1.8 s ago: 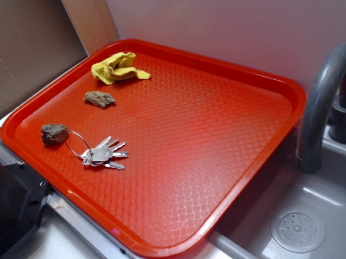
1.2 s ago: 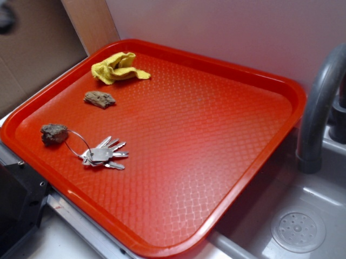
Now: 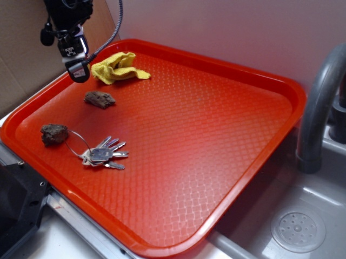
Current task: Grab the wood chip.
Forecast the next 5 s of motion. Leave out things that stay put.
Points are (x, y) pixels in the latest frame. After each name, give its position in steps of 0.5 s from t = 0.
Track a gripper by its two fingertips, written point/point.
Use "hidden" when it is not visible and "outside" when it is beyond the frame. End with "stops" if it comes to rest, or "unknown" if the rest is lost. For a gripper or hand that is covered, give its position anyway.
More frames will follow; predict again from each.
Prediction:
brown wood chip: (99, 99) (99, 99) (100, 100) (100, 99) (100, 99) (97, 101) (84, 114) (78, 119) stops
yellow cloth: (118, 69) (118, 69) (119, 69) (123, 67) (127, 64) stops
robot's right gripper: (90, 51)/(93, 70) (92, 59)/(92, 78) (109, 83)/(105, 107) (118, 85)/(113, 110) (121, 89)/(118, 107) (120, 90)/(118, 104) (116, 93)/(114, 106) (105, 54)/(107, 60) (85, 5)/(88, 12) (79, 45)/(82, 62) (82, 64)/(86, 84)

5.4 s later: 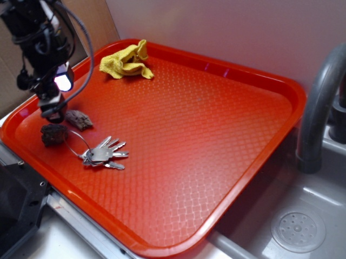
robot's right gripper: (79, 80)/(75, 104) (85, 93)/(81, 119) (92, 105)/(88, 132) (95, 106)/(91, 133) (98, 107)/(96, 125) (100, 106)/(98, 121) (99, 106)/(97, 120) (111, 80)/(111, 89) (119, 52)/(120, 61) (86, 49)/(88, 66) (72, 64)/(75, 87)

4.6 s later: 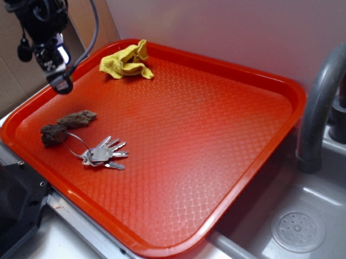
brown wood chip: (77, 119) (77, 119) (77, 119) (77, 119) (77, 120) (77, 121) (78, 119) (77, 118) (83, 104) (98, 73) (105, 48)
silver keys on a ring: (99, 153) (99, 153) (99, 153) (99, 153) (98, 153) (95, 152) (92, 149) (92, 149) (92, 148) stops
robot's right gripper: (78, 54)/(80, 73) (72, 68)/(75, 91) (76, 88)/(78, 112) (88, 102)/(90, 126) (78, 108)/(80, 132) (77, 107)/(80, 131) (79, 109)/(81, 125) (80, 109)/(81, 124) (80, 104)/(82, 117) (96, 73)/(99, 88) (103, 49)/(107, 63)

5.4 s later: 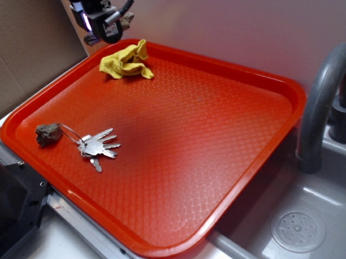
brown wood chip: (109, 29) (112, 35) (115, 41) (119, 44) (118, 43) (116, 40) (116, 40) stops
robot's right gripper: (105, 28)/(116, 35) (108, 33)/(122, 38) (111, 42)/(126, 45) (115, 44)/(129, 47) (116, 44)/(131, 47) (113, 40)/(126, 43) stops

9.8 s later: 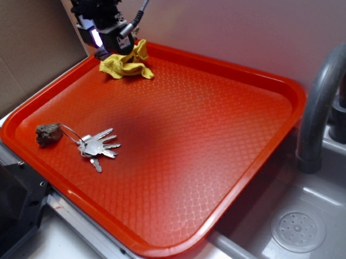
brown wood chip: (117, 43) (117, 43) (117, 43) (118, 44) (118, 45) (117, 43) (114, 41) (110, 38) (101, 32) (94, 31) (88, 30)
robot's right gripper: (113, 43)/(127, 46) (113, 43)/(128, 46) (113, 43)/(128, 46) (114, 44)/(128, 47) (115, 45)/(129, 48) (115, 45)/(129, 48) (115, 45)/(129, 49) (109, 40)/(123, 43) (101, 34)/(114, 37) (93, 31)/(105, 33) (87, 29)/(100, 32)

